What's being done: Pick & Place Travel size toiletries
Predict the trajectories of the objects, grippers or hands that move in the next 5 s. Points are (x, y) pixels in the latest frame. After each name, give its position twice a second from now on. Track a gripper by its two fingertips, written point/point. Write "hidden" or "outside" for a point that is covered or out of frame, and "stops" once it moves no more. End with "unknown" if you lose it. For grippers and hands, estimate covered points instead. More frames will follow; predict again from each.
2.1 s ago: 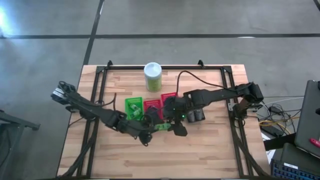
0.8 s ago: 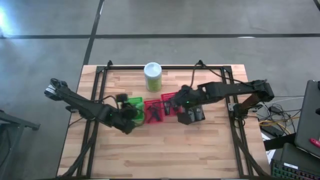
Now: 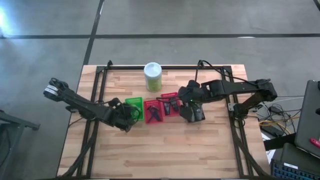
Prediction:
robot's left gripper: (129, 106)/(132, 110) (135, 110)/(139, 118) (136, 91)/(138, 99) (126, 56)/(131, 62) (104, 43)/(109, 47) (111, 41)/(117, 48) (73, 40)/(84, 46) (83, 39)/(93, 46) (58, 30)/(71, 39) (55, 49)/(65, 62) outside/(6, 104)
robot's right gripper: (178, 107)/(181, 96) (181, 109)/(183, 96) (182, 106)/(185, 98) (174, 76)/(180, 69) (193, 38)/(200, 35) (191, 36)/(198, 31) (190, 36)/(199, 30) (191, 37)/(199, 32) (187, 33)/(194, 28) stops

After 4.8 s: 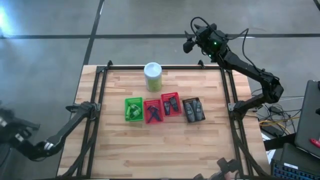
robot's left gripper: (12, 87)/(26, 104) (10, 84)/(27, 92) (2, 102)/(21, 102) (42, 74)/(55, 74) (67, 65)/(76, 63) (77, 68)/(86, 66) (79, 70)/(87, 68) (82, 70)/(90, 68) (77, 71)/(85, 68) (90, 68)/(98, 69) (89, 69)/(97, 70)
robot's right gripper: (185, 31)/(194, 25) (185, 30)/(195, 24) (185, 28)/(196, 21) (185, 28)/(195, 22) (186, 28)/(195, 23) (191, 27)/(200, 23) stops

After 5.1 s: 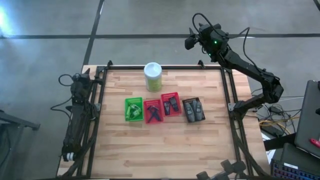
robot's right gripper: (190, 29)/(198, 24) (190, 28)/(198, 25) (189, 29)/(198, 26) (205, 46)/(214, 41) (208, 69)/(216, 64) (217, 71)/(225, 66) (230, 66)/(240, 65) (231, 67)/(240, 65) stops

